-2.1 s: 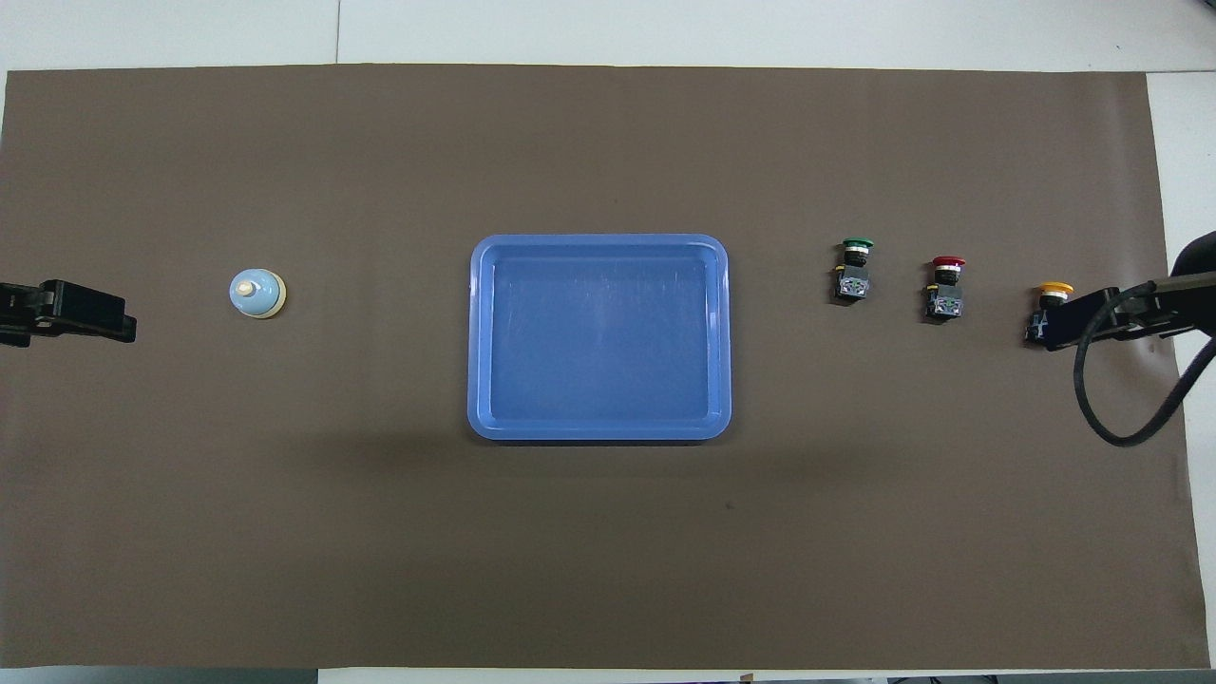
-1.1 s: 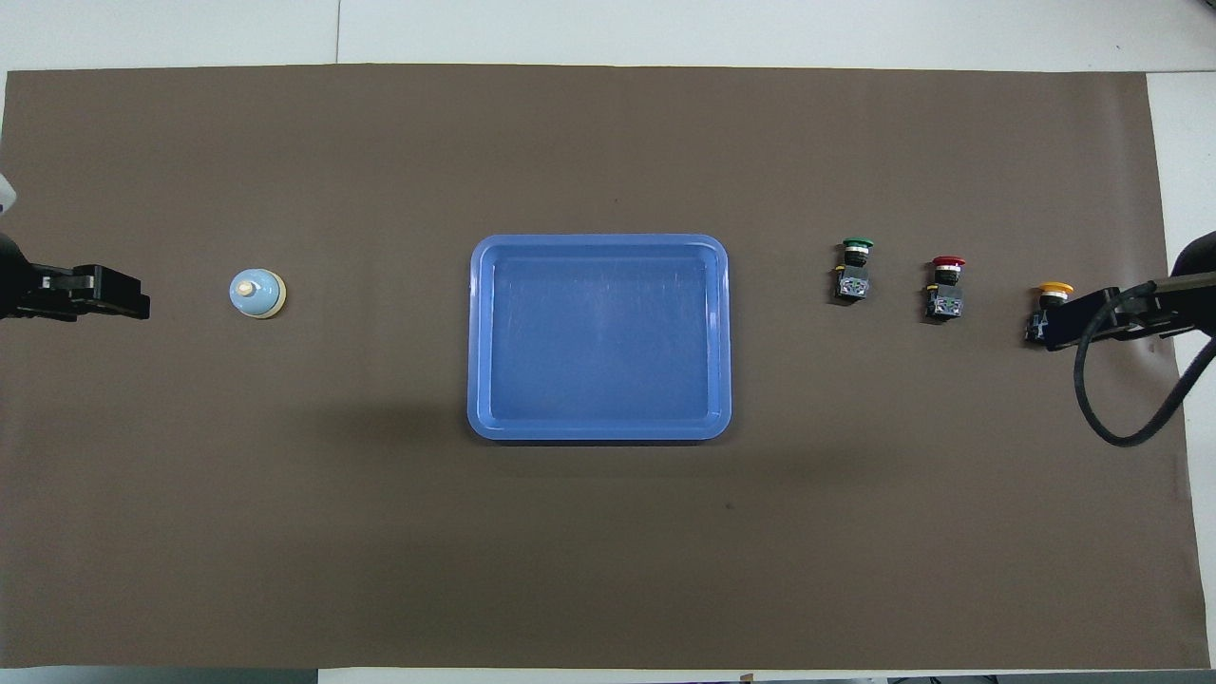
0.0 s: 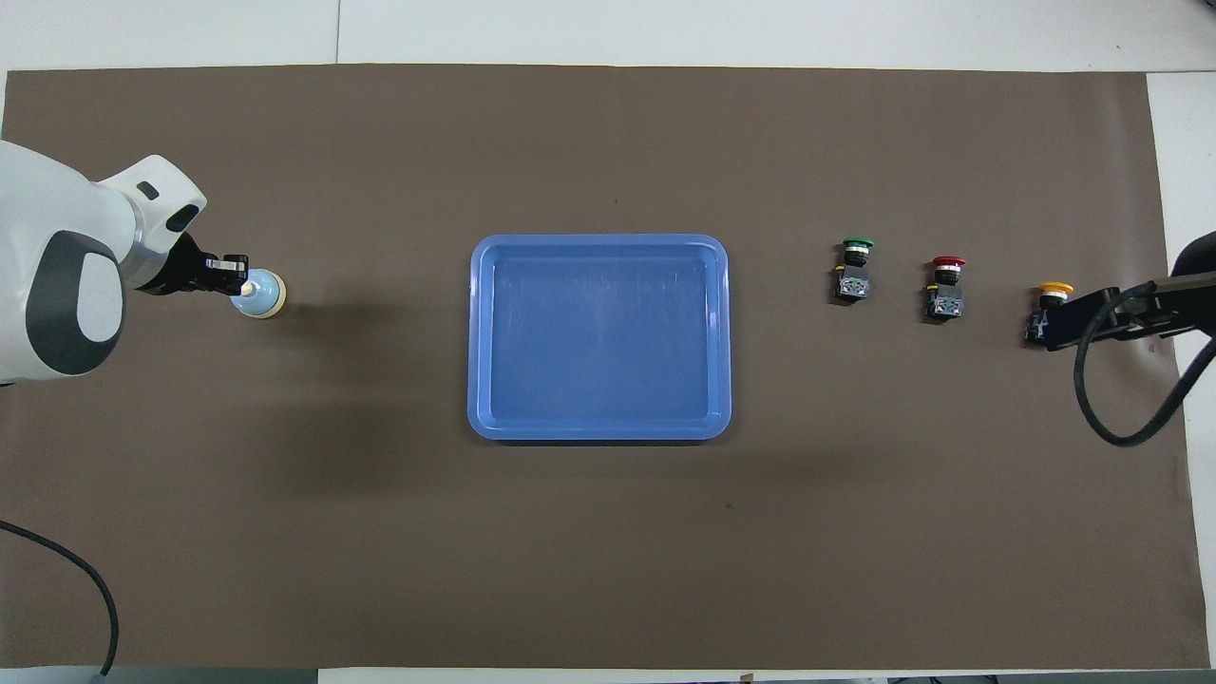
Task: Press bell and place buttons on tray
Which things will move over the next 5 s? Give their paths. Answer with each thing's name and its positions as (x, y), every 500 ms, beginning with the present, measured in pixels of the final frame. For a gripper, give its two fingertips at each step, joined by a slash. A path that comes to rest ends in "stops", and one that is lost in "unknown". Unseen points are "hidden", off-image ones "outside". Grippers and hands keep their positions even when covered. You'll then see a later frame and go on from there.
robot's left gripper: (229, 282)/(228, 282) (234, 287)/(233, 287) (241, 289)/(241, 289) (213, 288)/(188, 290) (139, 323)/(42, 330) (122, 329)/(20, 335) (130, 338)/(29, 343) (133, 341)/(32, 346) (129, 341)/(28, 346) (119, 340)/(18, 346) (118, 340)/(17, 346)
robot's right gripper: (1162, 323)/(1055, 336) (1162, 323)/(1055, 336) (1162, 323)/(1055, 336) (1162, 323)/(1055, 336) (1162, 323)/(1055, 336) (1162, 323)/(1055, 336) (1163, 326)/(1057, 338) (1172, 326)/(1065, 338) (1107, 317)/(1010, 325) (967, 283)/(889, 287) (916, 281)/(848, 285)

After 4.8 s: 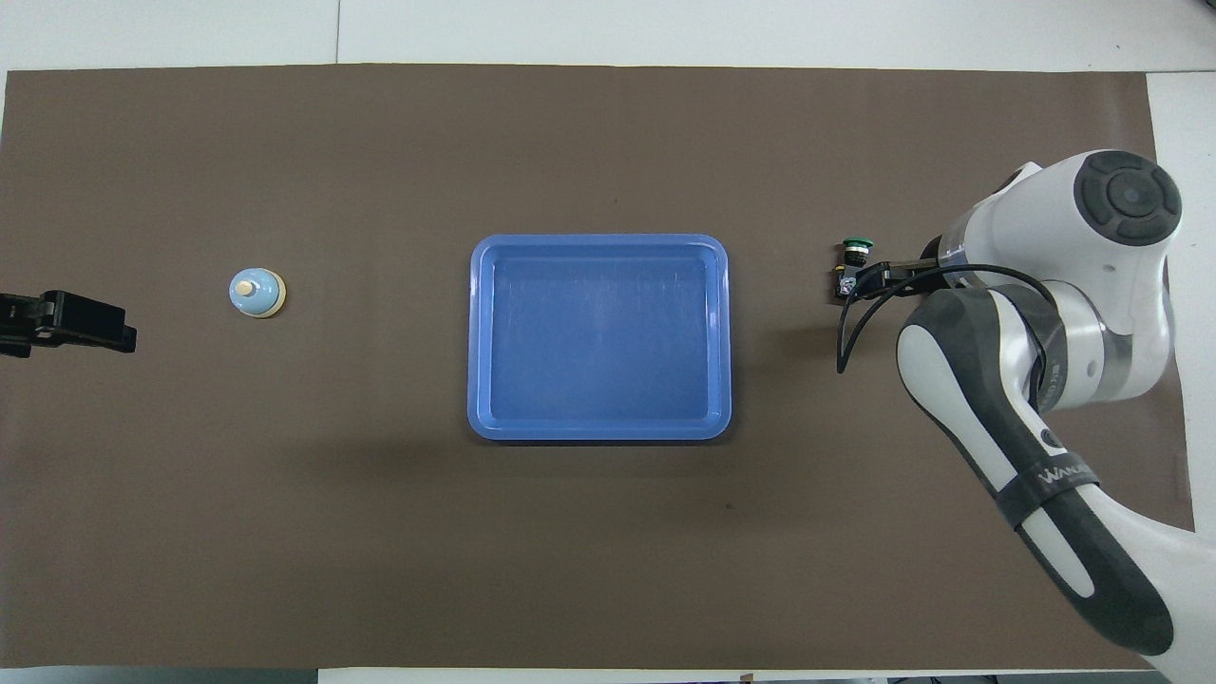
green push button: (853, 270) (853, 270) (854, 269) (855, 268) (850, 257) (741, 270) hidden hidden hidden (665, 321) (665, 321)
robot's right gripper: (930, 286)/(860, 290) (907, 277)/(841, 279) (889, 276)/(824, 277) (869, 277)/(839, 278) (867, 270)/(837, 271) (734, 302)/(701, 300) (673, 335)/(642, 335) (677, 330)/(648, 329) (691, 331)/(640, 329) (801, 288)/(729, 277) (988, 263)/(914, 257)

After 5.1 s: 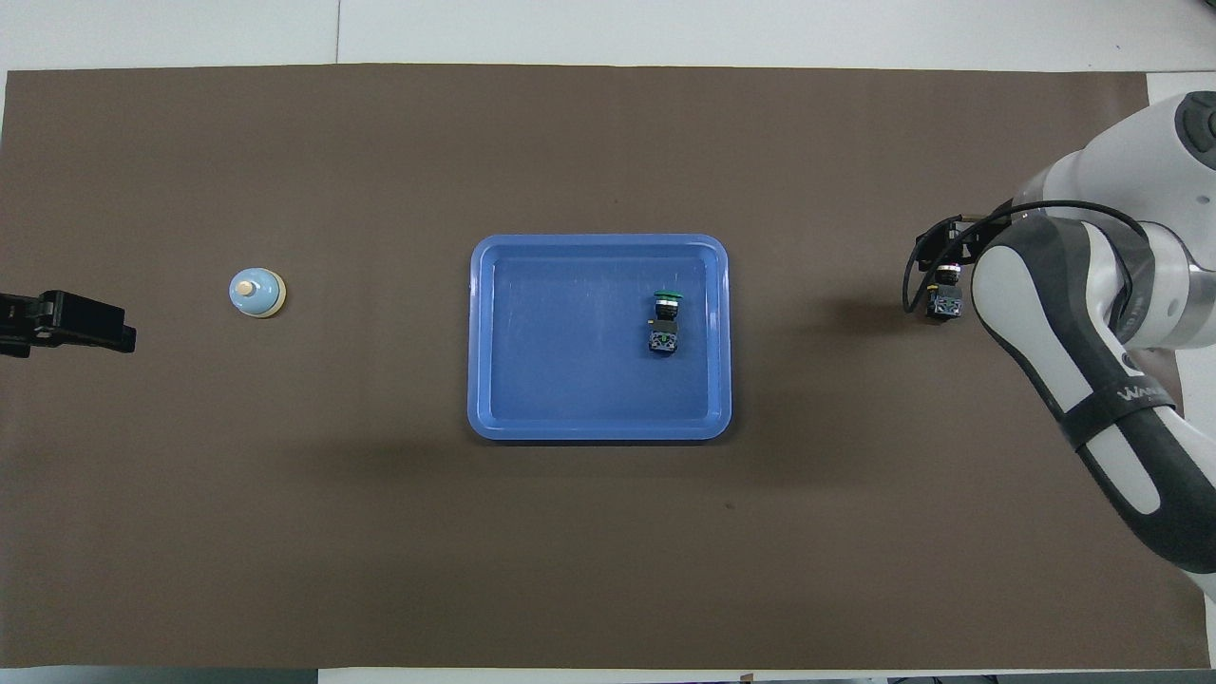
red push button: (944, 287) (944, 287) (944, 287) (934, 281) (908, 264) hidden hidden hidden hidden hidden hidden
robot's right gripper: (996, 266)/(923, 260) (979, 275)/(912, 270) (964, 287)/(905, 283) (949, 287)/(921, 286) (925, 266)/(895, 266) (771, 277)/(740, 277) (644, 336)/(613, 337) (623, 334)/(594, 335) (619, 335)/(591, 337) (629, 341)/(576, 343) (719, 294)/(647, 288)

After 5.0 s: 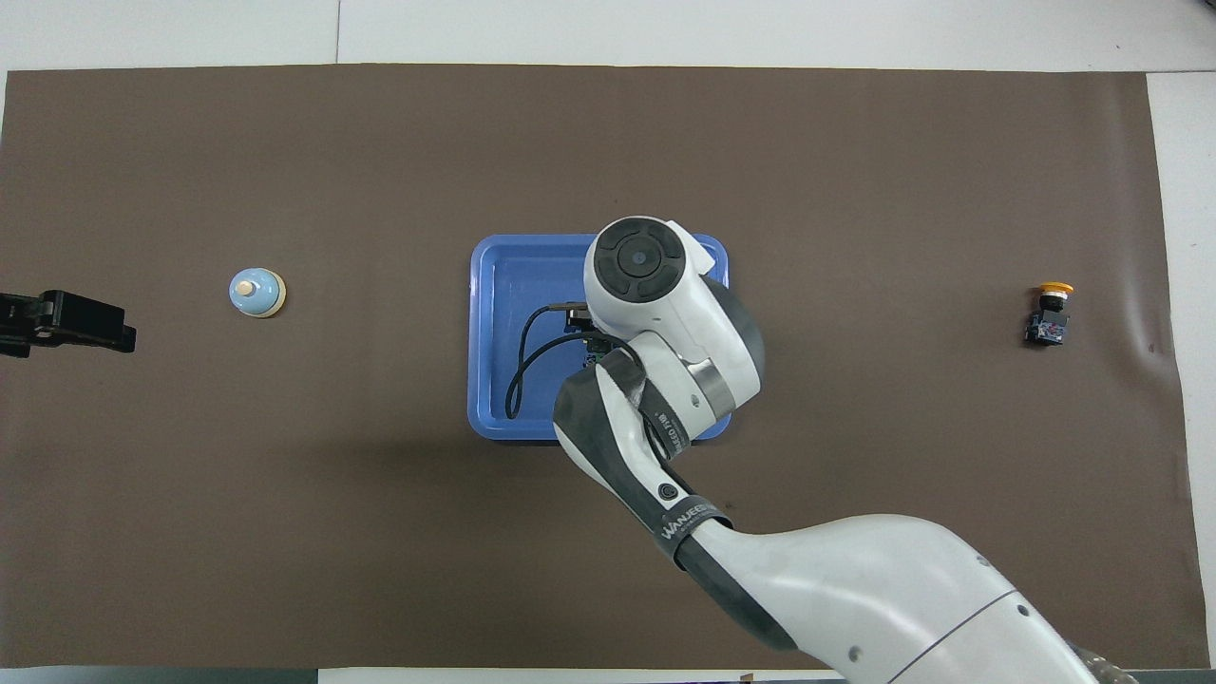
yellow push button: (1049, 313) hidden (1049, 313) (1049, 313) (1049, 313) (1045, 312) (987, 290) (908, 260) hidden hidden hidden
robot's right gripper: (718, 295)/(646, 288) (955, 243)/(877, 237) (1090, 272)/(1014, 267) (1106, 311)/(1035, 302) (1094, 321)/(1026, 311) (1063, 323)/(1034, 319) (1030, 305)/(1000, 304) (852, 288)/(819, 283) (635, 333)/(603, 328) (561, 343)/(532, 340) (560, 353)/(532, 350)

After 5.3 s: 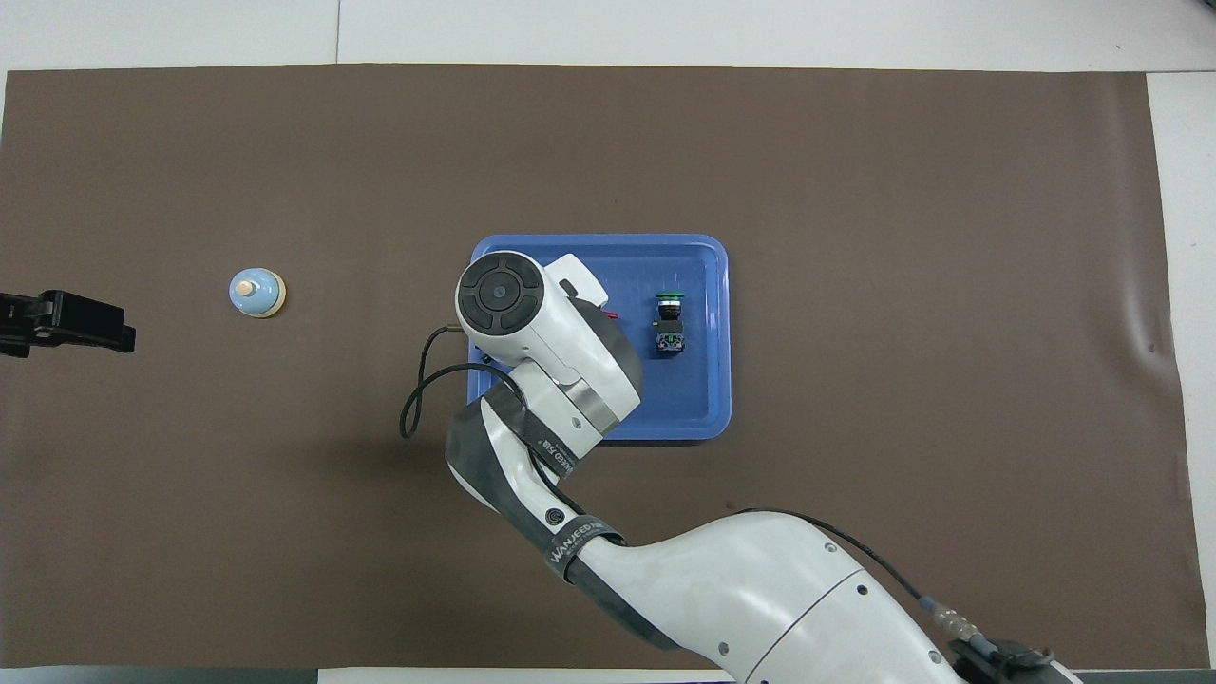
robot's left gripper: (118, 340)/(16, 346) (118, 339)/(16, 346) (118, 339)/(16, 346) (118, 339)/(16, 346) (119, 339)/(18, 346) (136, 338)/(35, 343) (193, 282)/(159, 284) (230, 267)/(230, 267) (236, 279)/(235, 279) (244, 284)/(243, 284) (226, 287)/(222, 287)
robot's right gripper: (557, 352)/(529, 350) (613, 348)/(543, 335) (810, 261)/(728, 242) (979, 233)/(888, 233) (1102, 261)/(1000, 266) (1142, 286)/(1036, 291) (1156, 300)/(1048, 305) stops

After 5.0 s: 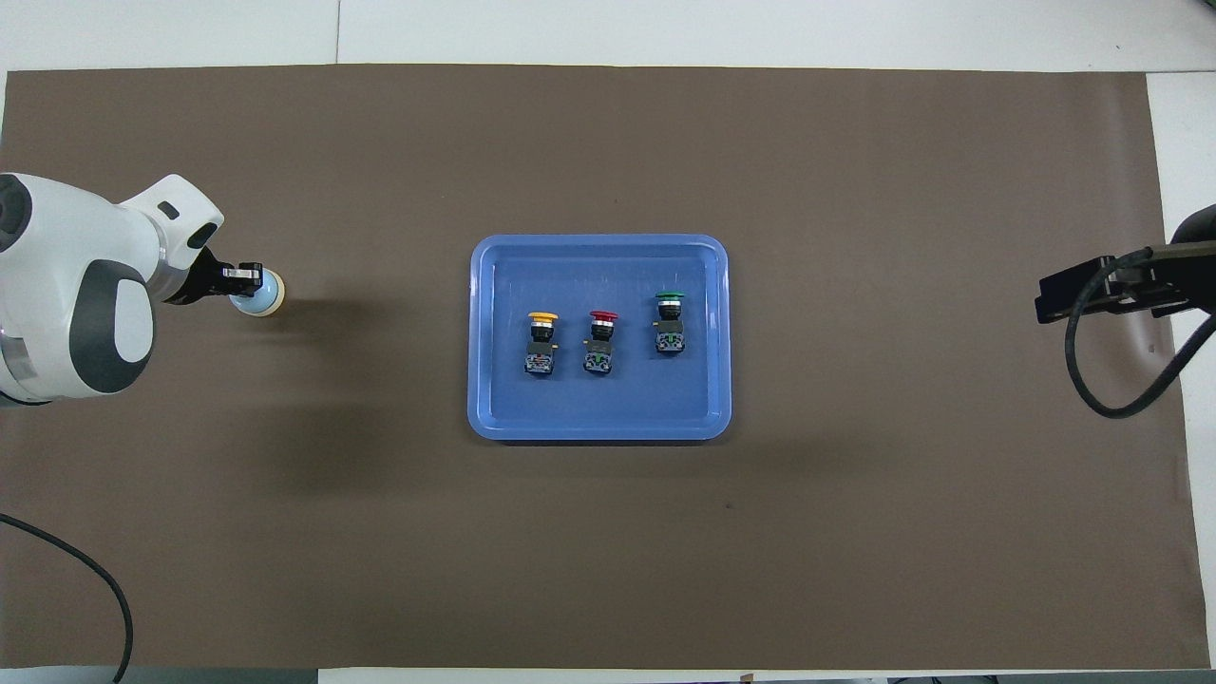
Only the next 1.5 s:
robot's left gripper: (227, 287)/(223, 287) (155, 277)/(80, 282) (105, 317)/(1, 322) (116, 318)/(14, 323)

